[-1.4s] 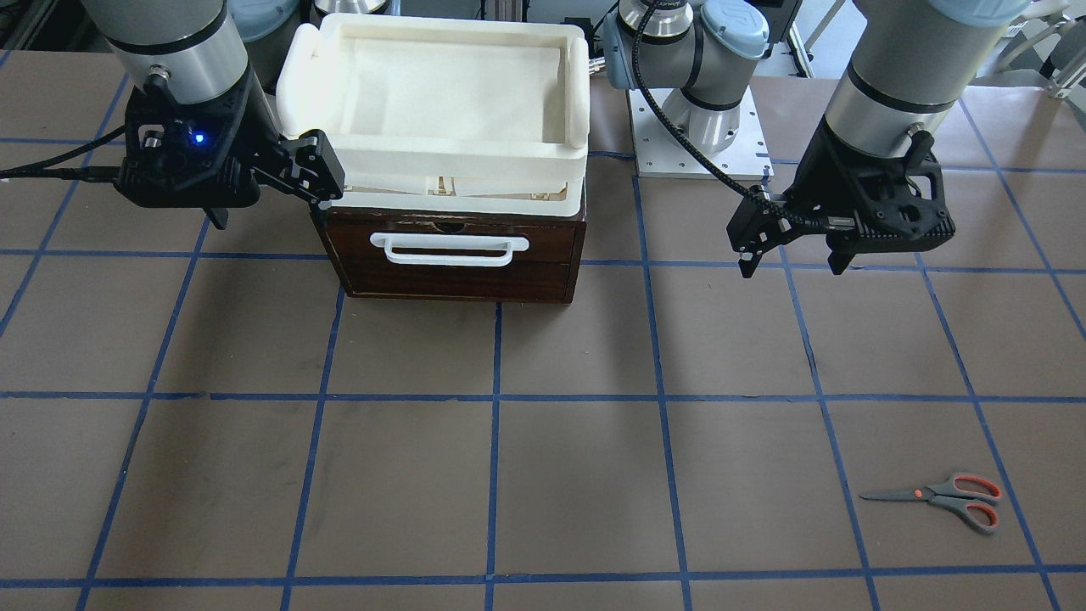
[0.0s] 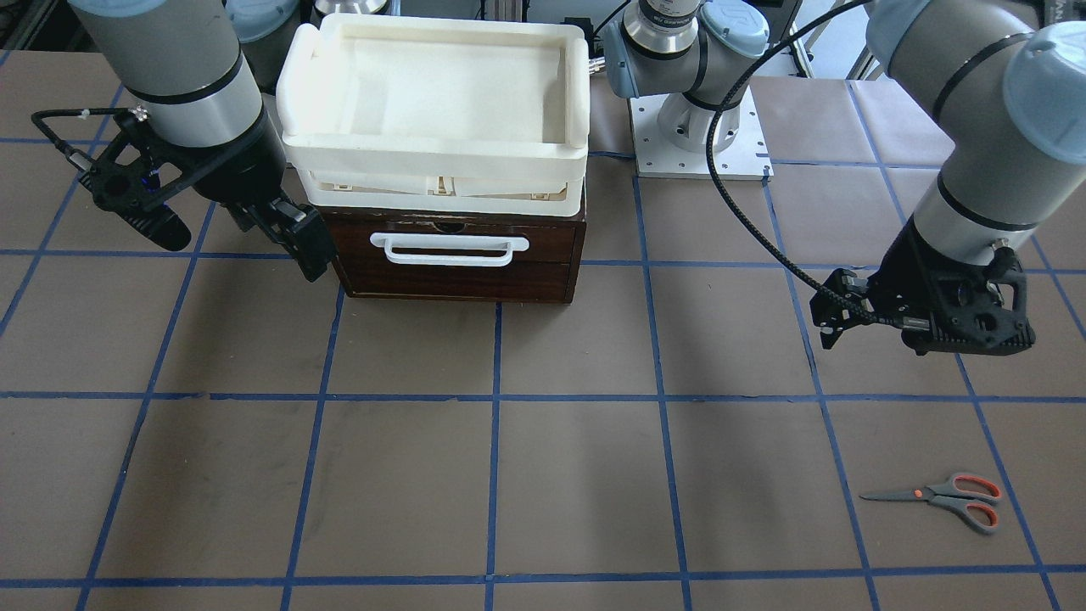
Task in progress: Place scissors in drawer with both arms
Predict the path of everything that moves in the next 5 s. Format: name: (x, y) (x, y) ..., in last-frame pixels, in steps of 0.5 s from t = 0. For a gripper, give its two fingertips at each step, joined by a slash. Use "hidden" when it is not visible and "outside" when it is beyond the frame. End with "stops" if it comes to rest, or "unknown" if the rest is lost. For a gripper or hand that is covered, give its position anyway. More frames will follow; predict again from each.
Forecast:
robot's left gripper: (907, 349)/(823, 343) (920, 400)/(837, 380) (921, 420)/(849, 376) (956, 465)/(909, 402) (953, 507)/(936, 443) (946, 531)/(942, 476) (945, 522)/(932, 463) stops
robot's right gripper: (317, 274)/(257, 227) (354, 309)/(331, 241) (392, 327)/(386, 258) (422, 334)/(418, 266) (444, 332)/(440, 266) (443, 323)/(443, 257) (447, 313)/(448, 248) (452, 308)/(453, 243) (451, 304)/(452, 240) (452, 307)/(453, 243) (454, 313)/(454, 250)

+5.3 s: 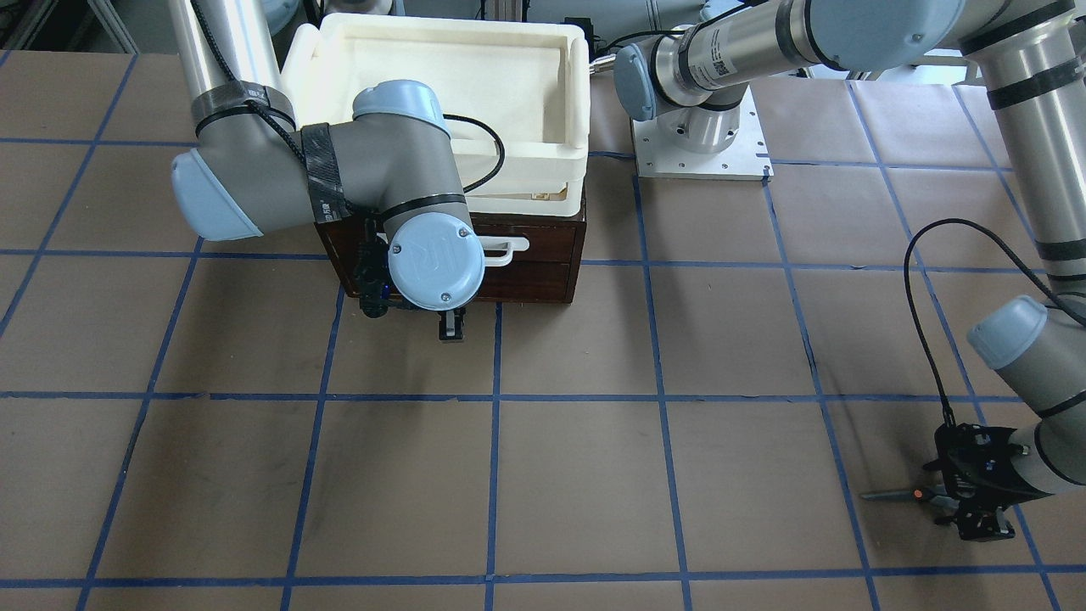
grey and orange scissors: (944, 501) (944, 498) (944, 496) (950, 494) (954, 490) (958, 486) (953, 484) (947, 482) (944, 481) (929, 474) (909, 462)
wooden drawer with white handle: (451, 204) (451, 206) (451, 209) (450, 220) (448, 231) (447, 243) (445, 252) (444, 261) (443, 272) (442, 280) (441, 289)
robot's left gripper: (938, 521)/(927, 470) (935, 515)/(927, 479) (932, 510)/(927, 485) (944, 506)/(941, 489) (954, 496)/(951, 487) (953, 493)/(951, 484) (944, 492)/(941, 482) (940, 490)/(937, 481) (938, 490)/(936, 481) (935, 490)/(933, 480) (899, 467)/(896, 457)
robot's right gripper: (453, 313)/(453, 250) (454, 315)/(453, 252) (458, 328)/(456, 266) (462, 344)/(455, 281) (463, 358)/(452, 295) (462, 372)/(448, 308) (461, 387)/(447, 322) (457, 396)/(440, 331) (457, 409)/(436, 344) (462, 421)/(437, 356) (465, 433)/(439, 368)

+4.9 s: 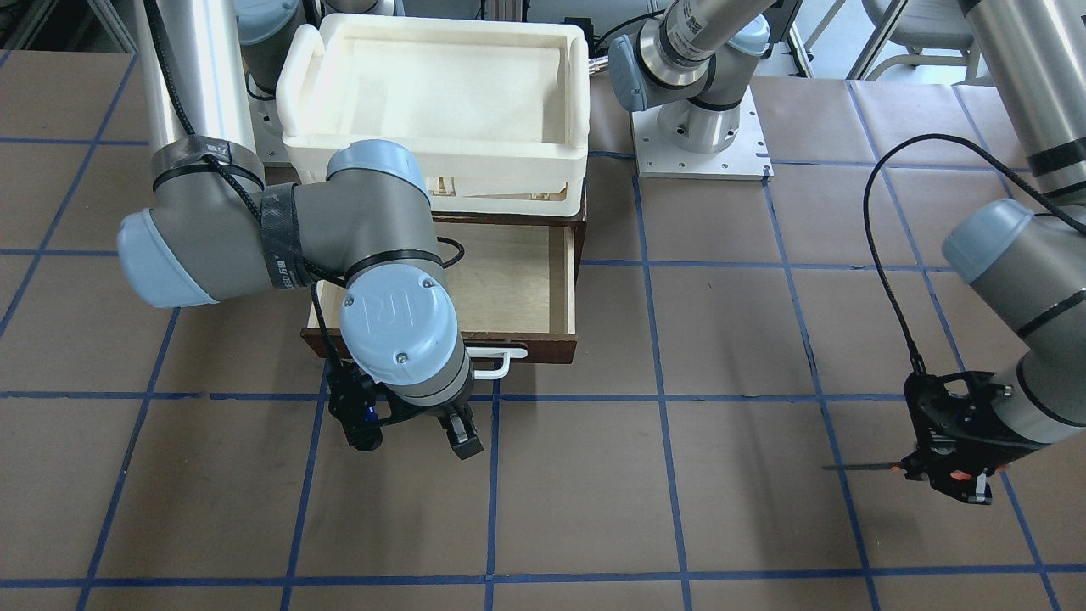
grey and orange scissors: (918, 468) (884, 445) (852, 422) (848, 418) (803, 395) (694, 339) (584, 283) (501, 245) (480, 249) (470, 263) (465, 277)
robot's left gripper: (908, 475)/(906, 466) (870, 446)/(866, 435) (852, 432)/(848, 422) (845, 430)/(841, 419) (841, 411)/(837, 400) (735, 367)/(729, 357) (583, 302)/(576, 293) (497, 255)/(493, 247) (473, 265)/(473, 257) (465, 275)/(464, 266) (464, 275)/(463, 267)
robot's right gripper: (464, 430)/(439, 365) (465, 439)/(439, 374) (461, 450)/(435, 385) (452, 447)/(425, 380) (385, 415)/(341, 351) (272, 375)/(198, 331) (198, 360)/(107, 329) (143, 358)/(52, 327) (113, 356)/(23, 322) (150, 336)/(62, 308) (199, 299)/(110, 290)

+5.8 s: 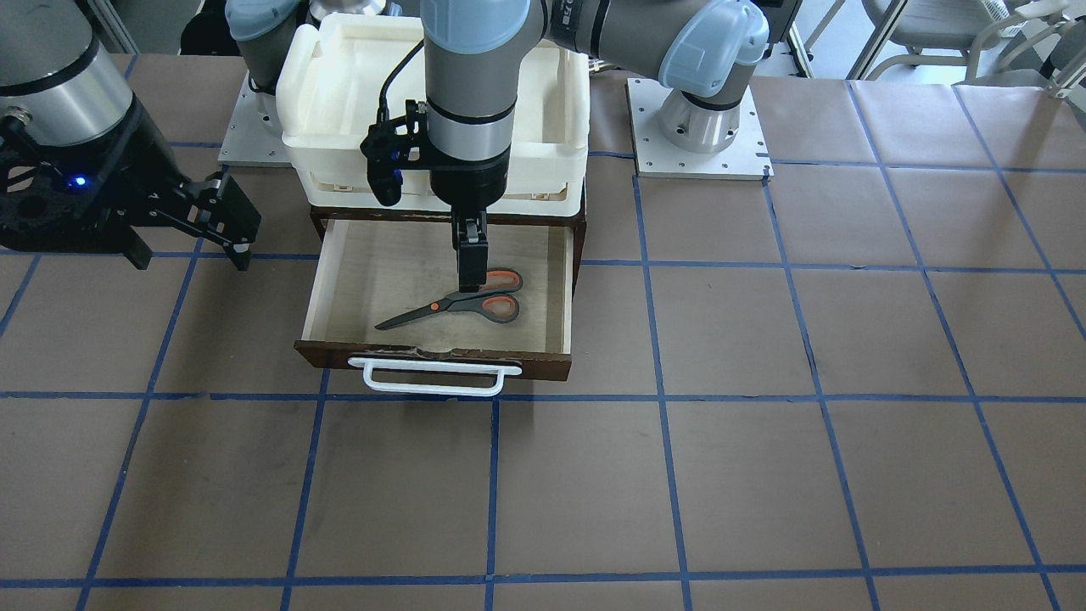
robot's left gripper: (469, 287)/(463, 229) (536, 252)/(518, 192) (735, 259)/(680, 201) (815, 246)/(737, 215) (835, 228)/(753, 221) (768, 211)/(685, 208) (750, 202)/(667, 199) stops
robot's right gripper: (244, 264)/(152, 262) (261, 251)/(171, 250) (273, 239)/(183, 239) (276, 234)/(186, 235) (276, 227)/(185, 228) (277, 225)/(186, 225) (255, 226)/(161, 223) (252, 229)/(158, 223) (257, 227)/(165, 223) stops

